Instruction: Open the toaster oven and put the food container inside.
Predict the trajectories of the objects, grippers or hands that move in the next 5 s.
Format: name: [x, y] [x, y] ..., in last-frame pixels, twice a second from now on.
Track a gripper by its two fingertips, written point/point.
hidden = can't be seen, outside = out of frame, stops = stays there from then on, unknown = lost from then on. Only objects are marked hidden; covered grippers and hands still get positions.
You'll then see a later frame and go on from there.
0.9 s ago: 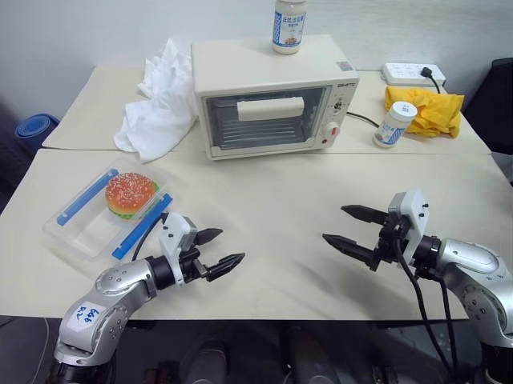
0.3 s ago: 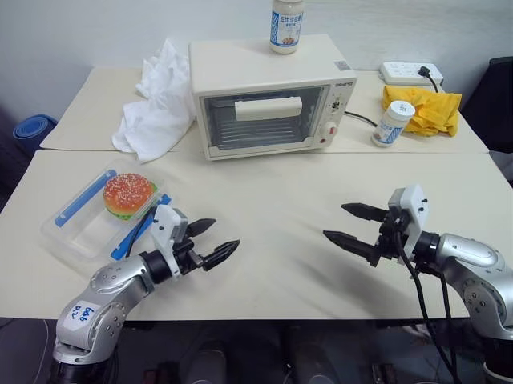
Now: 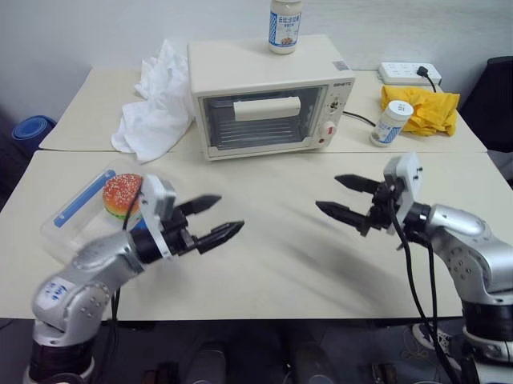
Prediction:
glass toaster oven door with white handle: [264, 119] [260, 117] [253, 116] [250, 126] [253, 146] [265, 157] [269, 176] [264, 176] [268, 177] stops
clear plastic food container with blue clips: [109, 211] [102, 214] [95, 216] [91, 218] [90, 218] [100, 214] [107, 212] [102, 214] [106, 212] [109, 211] [111, 211]
toy sesame burger: [131, 195] [124, 197] [117, 200] [113, 202] [112, 202] [123, 198] [128, 196] [124, 197] [129, 195] [132, 195] [135, 195]
left gripper: [222, 197]/[244, 222] [205, 155]/[228, 188] [200, 131]/[225, 169] [180, 92]/[209, 127] [210, 114]/[216, 118] [231, 154]/[235, 158] [237, 181]/[241, 185] [193, 182]/[208, 203] [62, 234]/[99, 231] [58, 238]/[82, 235] [85, 230]/[89, 234]
right gripper: [334, 178]/[315, 202] [313, 127]/[290, 148] [290, 106]/[267, 126] [287, 120]/[264, 143] [289, 150]/[267, 174] [318, 181]/[300, 206] [331, 182]/[317, 222] [325, 176]/[313, 214] [301, 169]/[297, 206] [297, 170]/[294, 207] [299, 173]/[293, 209]

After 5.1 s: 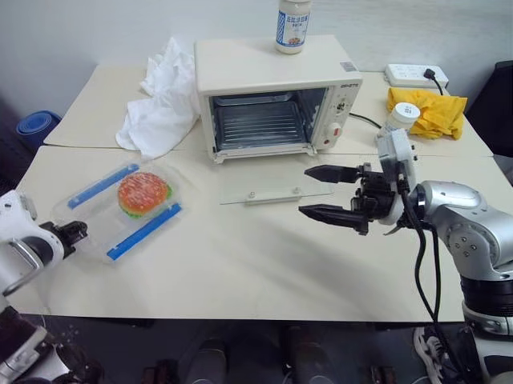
glass toaster oven door with white handle: [273, 178] [273, 178] [275, 178] [276, 178] [274, 178] [271, 177] [268, 176] [265, 177] [261, 178] [263, 150] [259, 120]
clear plastic food container with blue clips: [118, 207] [168, 176] [276, 163] [272, 164] [272, 165] [268, 158] [261, 127] [256, 120] [252, 122] [256, 119] [256, 117]
toy sesame burger: [144, 194] [194, 169] [295, 164] [287, 162] [288, 162] [285, 157] [275, 124] [270, 116] [265, 117] [269, 113] [270, 110]
left gripper: [83, 223]/[87, 228] [129, 178]/[134, 184] [238, 158]/[242, 163] [241, 151]/[245, 156] [228, 179]/[232, 183] [246, 193]/[250, 196] [241, 157]/[245, 161] [212, 155]/[219, 170] [168, 170]/[179, 204] [152, 162]/[166, 198] [141, 154]/[155, 189]
right gripper: [304, 172]/[298, 208] [340, 175]/[328, 210] [362, 183]/[344, 214] [360, 190]/[342, 218] [329, 207]/[320, 222] [307, 187]/[302, 192] [297, 143]/[293, 146] [303, 153]/[299, 157] [317, 196]/[313, 199] [339, 166]/[329, 173] [376, 138]/[358, 154]

